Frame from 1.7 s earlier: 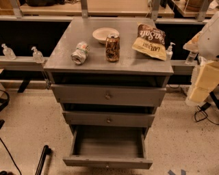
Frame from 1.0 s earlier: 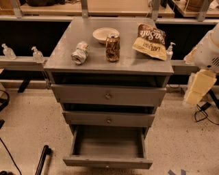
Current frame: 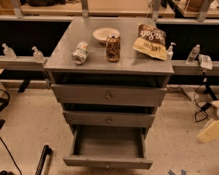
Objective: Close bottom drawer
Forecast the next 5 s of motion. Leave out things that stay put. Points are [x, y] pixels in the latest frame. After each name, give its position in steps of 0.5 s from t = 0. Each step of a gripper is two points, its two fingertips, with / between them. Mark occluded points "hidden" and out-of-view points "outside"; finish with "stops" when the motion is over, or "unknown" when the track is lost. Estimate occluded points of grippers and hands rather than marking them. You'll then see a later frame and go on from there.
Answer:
robot gripper with yellow fingers: [212, 103]/[200, 140] [206, 105]/[195, 141] [192, 119]/[183, 150] [182, 131]/[176, 161] [174, 138]/[170, 168] [165, 144]/[165, 172] [153, 150]/[159, 174] [140, 162]/[147, 174] [136, 171]/[141, 174] [134, 174]/[138, 174] [128, 174]/[132, 174]

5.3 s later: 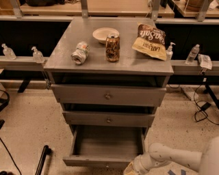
grey wooden drawer: [108, 146] [108, 146] [108, 146] [108, 146] [108, 146] [108, 145] [108, 143] [108, 143] [108, 142] [108, 141] [108, 140]
robot gripper with yellow fingers: [124, 173]/[127, 174] [120, 174]/[122, 174] [118, 174]/[119, 174] [117, 174]/[118, 174] [118, 172]/[119, 174] [118, 170]/[119, 172] [119, 168]/[119, 170] [118, 167]/[119, 169] [118, 165]/[118, 167] [118, 163]/[119, 165] [118, 161]/[119, 163]

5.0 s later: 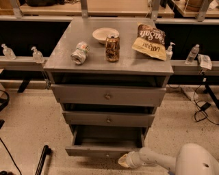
robot gripper with yellow fingers: [118, 161]/[119, 163] [119, 164]/[119, 166] [119, 166]/[120, 169] [118, 163]/[119, 166] [116, 156]/[116, 158] [117, 155]/[117, 157] [117, 155]/[117, 157] [118, 158]/[119, 160] [119, 161]/[119, 163] [118, 161]/[118, 163] [116, 158]/[116, 160]

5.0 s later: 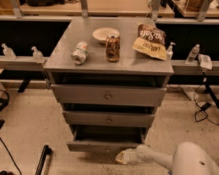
grey wooden drawer: [108, 137] [108, 136] [108, 134] [108, 133] stops
robot gripper with yellow fingers: [116, 158]/[116, 160] [115, 153]/[115, 155] [115, 151]/[115, 153] [116, 150]/[116, 152] [117, 150]/[117, 152] [118, 150]/[118, 152] [119, 154]/[119, 157] [118, 155]/[118, 157] [116, 155]/[117, 157] [116, 150]/[116, 152] [116, 146]/[116, 148]

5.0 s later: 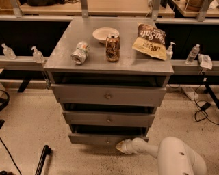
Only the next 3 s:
robot gripper with yellow fingers: [116, 146]/[116, 148] [117, 144]/[118, 146] [118, 142]/[118, 144] [118, 141]/[119, 142] [119, 140]/[119, 142] [119, 140]/[119, 142] [118, 142]/[119, 144]

